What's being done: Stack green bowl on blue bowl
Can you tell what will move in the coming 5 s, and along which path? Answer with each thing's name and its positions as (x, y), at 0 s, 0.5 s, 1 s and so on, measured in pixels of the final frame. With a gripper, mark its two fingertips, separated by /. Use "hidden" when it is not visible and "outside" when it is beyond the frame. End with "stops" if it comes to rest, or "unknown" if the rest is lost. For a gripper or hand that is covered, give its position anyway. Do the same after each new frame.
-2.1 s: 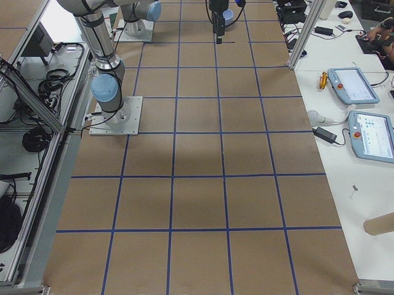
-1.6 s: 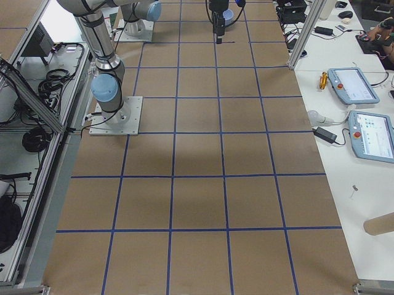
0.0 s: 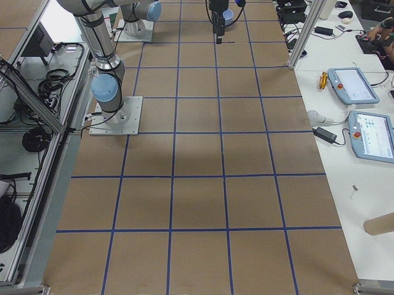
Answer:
green bowl: hidden hidden hidden hidden hidden hidden (228, 4) (228, 6) (227, 9) (227, 12) (227, 14)
robot's left gripper: outside outside outside outside outside outside outside (211, 4)/(211, 4) (211, 7)/(210, 7) (212, 7)/(209, 7) (216, 3)/(205, 4)

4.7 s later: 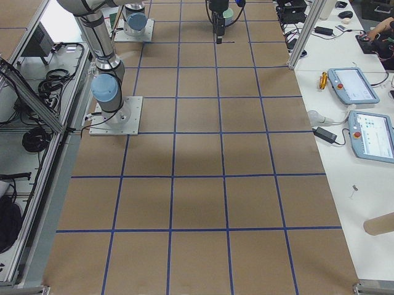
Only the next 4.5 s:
robot's left gripper: (213, 6)/(208, 6) (216, 1)/(205, 3) outside/(204, 0) outside outside outside outside stops

